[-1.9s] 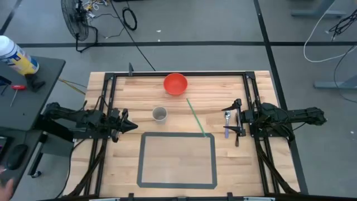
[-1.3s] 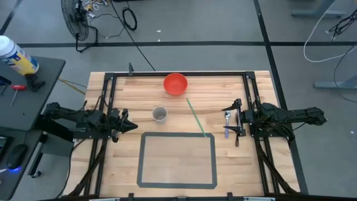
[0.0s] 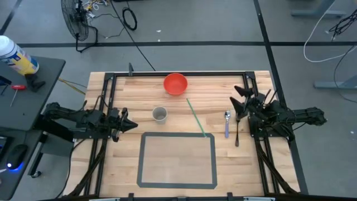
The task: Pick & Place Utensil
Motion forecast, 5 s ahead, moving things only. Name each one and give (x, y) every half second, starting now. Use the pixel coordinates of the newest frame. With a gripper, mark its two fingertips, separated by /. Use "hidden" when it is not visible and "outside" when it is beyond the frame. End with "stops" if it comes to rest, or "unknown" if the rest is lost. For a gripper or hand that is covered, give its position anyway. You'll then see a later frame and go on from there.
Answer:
robot's left gripper: (138, 125)/(138, 125) (138, 120)/(138, 120) (138, 120)/(138, 120) (137, 112)/(137, 112) (136, 108)/(136, 108) stops
robot's right gripper: (230, 97)/(235, 86) (222, 105)/(223, 94) (225, 96)/(229, 85) (208, 94)/(214, 82) (186, 103)/(190, 90) (178, 102)/(180, 90) (177, 97)/(179, 87) (175, 97)/(176, 90) (175, 95)/(176, 91) (176, 94)/(176, 93) (177, 92)/(177, 91)

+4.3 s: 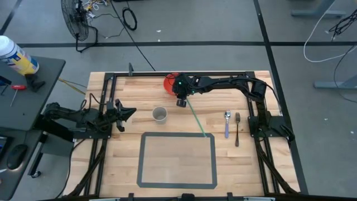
red bowl: (175, 84) (180, 82) (185, 87) (181, 111) (177, 136) (173, 149) (174, 154) (176, 156) stops
robot's right gripper: (175, 95)/(176, 92) (176, 93)/(176, 92) (181, 100)/(181, 100) (183, 130)/(183, 130) (180, 155)/(180, 154) (174, 166)/(174, 165) (178, 170)/(178, 170) (178, 172)/(178, 171) (181, 176)/(180, 171) (199, 148)/(200, 139) (221, 125)/(229, 122)

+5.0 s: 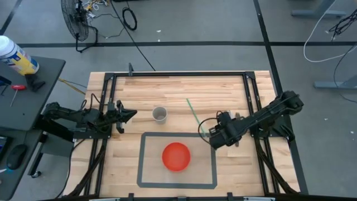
spoon with lavender handle: (227, 124) hidden hidden (223, 128) (223, 130) (214, 132) (203, 141) (192, 151) (181, 160) (178, 162) (178, 162)
robot's right gripper: (221, 125)/(229, 122) (224, 125)/(232, 125) (224, 125)/(228, 125) (221, 130)/(224, 129) (220, 132)/(222, 131) (215, 132)/(216, 131) (195, 146)/(196, 144) (185, 164)/(186, 162) (178, 164)/(179, 163) stops

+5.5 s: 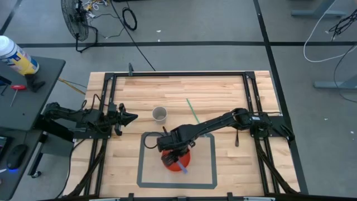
dark metal fork: (238, 130) (238, 130) (238, 130) (238, 130) (234, 131) (230, 133) (229, 133) (230, 133) (229, 132) (220, 134) (199, 151)
robot's right gripper: (174, 161)/(180, 157) (200, 164)/(205, 158) (232, 143)/(239, 141) (236, 131)/(243, 132) (233, 134)/(236, 135) (227, 138)/(228, 138) (227, 132)/(230, 132) (228, 128)/(231, 128) (229, 127)/(230, 128) (219, 127)/(220, 127) (190, 149)/(191, 149)

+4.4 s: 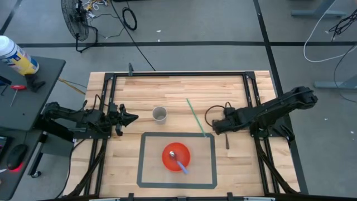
dark metal fork: (225, 130) (200, 150) (192, 157) (185, 163) stops
robot's right gripper: (224, 126)/(225, 126) (195, 143)/(196, 143) (182, 162)/(183, 161) (179, 159)/(180, 159) (176, 161)/(177, 161) (178, 161)/(178, 161) stops

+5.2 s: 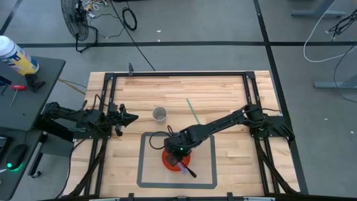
grey cup: (160, 115) (160, 115) (160, 115) (160, 115) (160, 115) (160, 115) (157, 116) (154, 117) (156, 118) (158, 120) (167, 115)
robot's left gripper: (138, 117)/(138, 117) (138, 116)/(138, 116) (138, 115)/(138, 115) (138, 113)/(138, 113) (142, 115)/(142, 115) (142, 114)/(142, 114) (144, 116)/(144, 116) (147, 116)/(147, 116) (153, 118)/(154, 118) (154, 118)/(154, 118) (153, 121)/(153, 121)
robot's right gripper: (176, 160)/(180, 157) (177, 145)/(181, 141) (180, 124)/(185, 117) (164, 115)/(172, 101) (172, 124)/(176, 112) (164, 123)/(166, 110) (160, 125)/(161, 111) (156, 125)/(157, 110) (157, 125)/(157, 111) (156, 125)/(158, 113) (162, 121)/(165, 108)

